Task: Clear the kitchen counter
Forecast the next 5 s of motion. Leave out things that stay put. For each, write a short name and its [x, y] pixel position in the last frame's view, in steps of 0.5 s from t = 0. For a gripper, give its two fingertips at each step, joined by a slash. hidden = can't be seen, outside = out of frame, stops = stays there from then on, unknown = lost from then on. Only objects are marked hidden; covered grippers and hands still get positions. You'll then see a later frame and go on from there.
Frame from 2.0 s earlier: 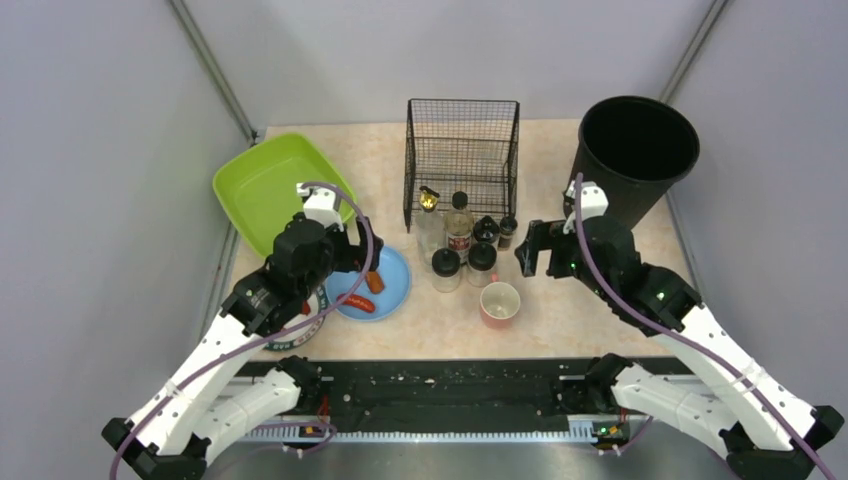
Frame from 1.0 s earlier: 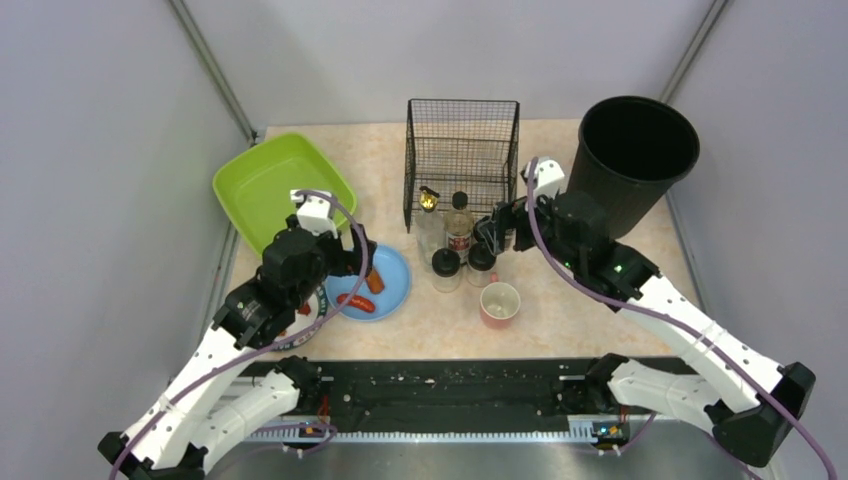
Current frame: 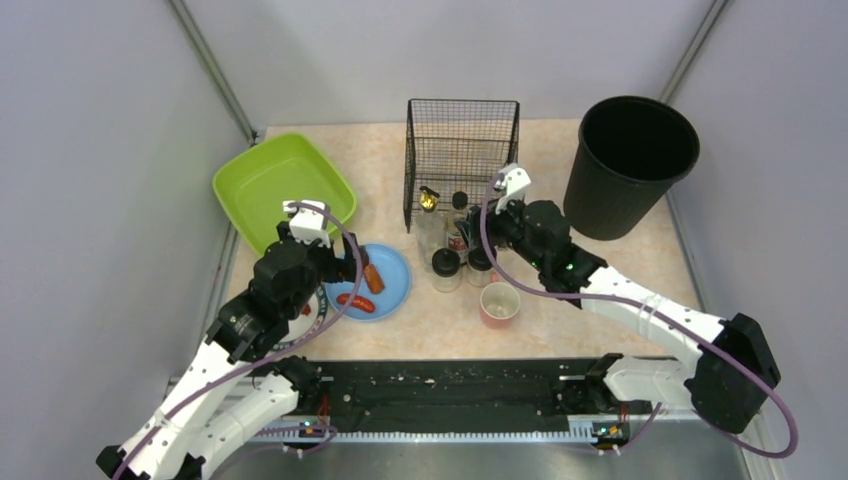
red-labelled bottle with black cap: [458, 229] [458, 229] [458, 229] [458, 229] [458, 229] [458, 229] [460, 215] [463, 184] [471, 147] [476, 108] [482, 87]
robot's right gripper: [455, 220]/[485, 203] [447, 215]/[473, 201] [445, 215]/[466, 205] [448, 210]/[464, 202] [449, 208]/[460, 202] [449, 208]/[460, 202] [450, 194]/[461, 188] [454, 160]/[467, 154] [457, 113]/[471, 108] [468, 65]/[483, 61] [480, 46]/[494, 44]

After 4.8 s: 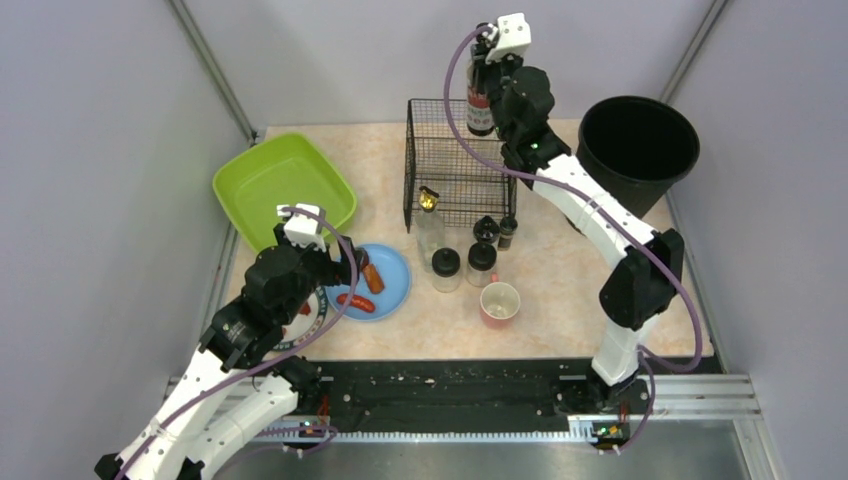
red-labelled bottle with black cap: [481, 85] [484, 92] [487, 109] [488, 128] [488, 135] stops
robot's left gripper: [322, 241]/[361, 248] [322, 241]/[361, 248] [322, 241]/[361, 248] [321, 241]/[361, 248] [322, 241]/[361, 248] [322, 241]/[361, 248] [322, 241]/[361, 248] [321, 241]/[362, 249] [345, 241]/[382, 252] [378, 229]/[411, 242] [397, 215]/[430, 233]
robot's right gripper: [476, 46]/[490, 43] [481, 55]/[494, 53] [482, 84]/[494, 82] [487, 100]/[498, 98] [488, 110]/[500, 108] [488, 109]/[503, 108] [487, 96]/[517, 94] [509, 87]/[546, 83] [530, 160]/[567, 150] [519, 230]/[548, 218] [518, 252]/[545, 241]

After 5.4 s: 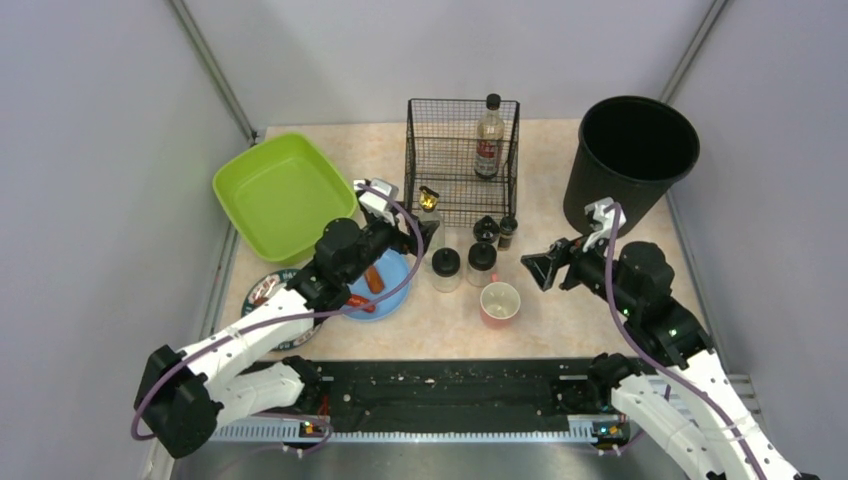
clear bottle with gold spout: [429, 228] [429, 228] [429, 228] [429, 227] [422, 223] [411, 219] [407, 189] [420, 155] [435, 124] [447, 99] [441, 82]
robot's left gripper: [405, 204]/[437, 220] [415, 200]/[444, 213] [420, 198]/[444, 208] [426, 199]/[438, 204] [424, 196]/[437, 202] [409, 187]/[423, 192] [400, 152]/[416, 158] [413, 110]/[430, 114] [431, 78]/[448, 81] [442, 44]/[459, 46] [431, 29]/[448, 30]

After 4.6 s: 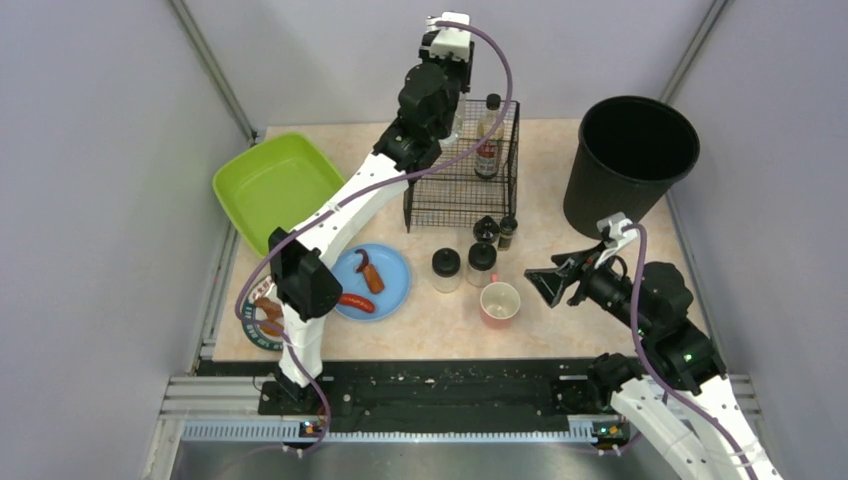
clear bottle with gold spout: [450, 93] [437, 77] [438, 88] [444, 109] [446, 121] [445, 127] stops
robot's left gripper: [443, 42]/[460, 44] [423, 25]/[439, 25] [421, 40]/[436, 40] [434, 66]/[448, 66] [440, 92]/[453, 94] [437, 95]/[450, 96] [436, 82]/[459, 86] [417, 74]/[450, 78] [382, 127]/[424, 128] [374, 171]/[409, 168] [384, 197]/[413, 195]
robot's right gripper: [527, 269]/[551, 256] [527, 270]/[551, 256] [526, 268]/[550, 254] [524, 270]/[548, 256] [526, 270]/[549, 256] [526, 270]/[549, 256] [526, 270]/[549, 256] [526, 269]/[550, 256] [522, 272]/[547, 262] [519, 276]/[542, 269] [518, 277]/[541, 270]

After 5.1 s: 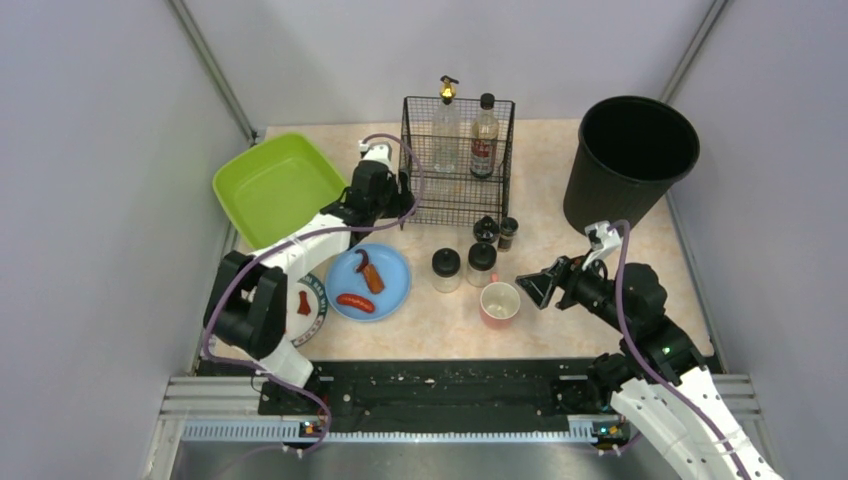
red-labelled bottle with black cap: [484, 138] [484, 138] [484, 139] [485, 141] [486, 141] [494, 135] [501, 132] stops
clear bottle with gold spout: [445, 130] [445, 130] [445, 131] [445, 133] [448, 134] [455, 129] [463, 127] stops
black wire rack: [456, 162] [456, 162] [456, 163] [457, 164] [458, 164] [467, 161] [476, 159] stops
robot's left gripper: [386, 201]/[412, 199] [395, 195]/[404, 194] [400, 196]/[400, 196] [404, 199]/[404, 199] [407, 201]/[408, 201] [420, 194]/[420, 194] [427, 198]/[442, 196] [420, 189]/[444, 188] [376, 200]/[413, 200] [345, 244]/[383, 247] [331, 256]/[368, 260]
robot's right gripper: [518, 277]/[541, 270] [518, 278]/[541, 271] [520, 279]/[543, 272] [519, 280]/[541, 273] [518, 278]/[541, 272] [518, 274]/[542, 270] [513, 268]/[539, 267] [510, 249]/[538, 248] [496, 239]/[524, 235] [476, 255]/[504, 246] [472, 259]/[502, 249]

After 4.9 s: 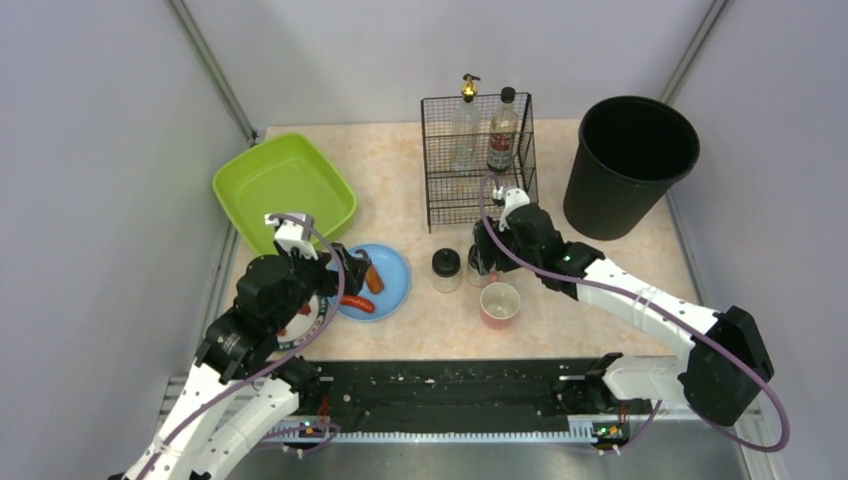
glass jar with black lid: [481, 264] [481, 264] [481, 264] [480, 264] [483, 247] [475, 207] [463, 169] [456, 157] [450, 145] [446, 146] [444, 157]
robot's left gripper: [332, 255]/[369, 259] [325, 265]/[363, 270] stops
robot's right gripper: [473, 258]/[503, 249] [468, 261]/[498, 252] [469, 260]/[494, 253] [469, 262]/[491, 254] [475, 244]/[499, 235] [480, 199]/[507, 190] [454, 160]/[481, 151] [439, 142]/[465, 134] [436, 139]/[460, 133] [434, 142]/[458, 137] [434, 160]/[457, 155]

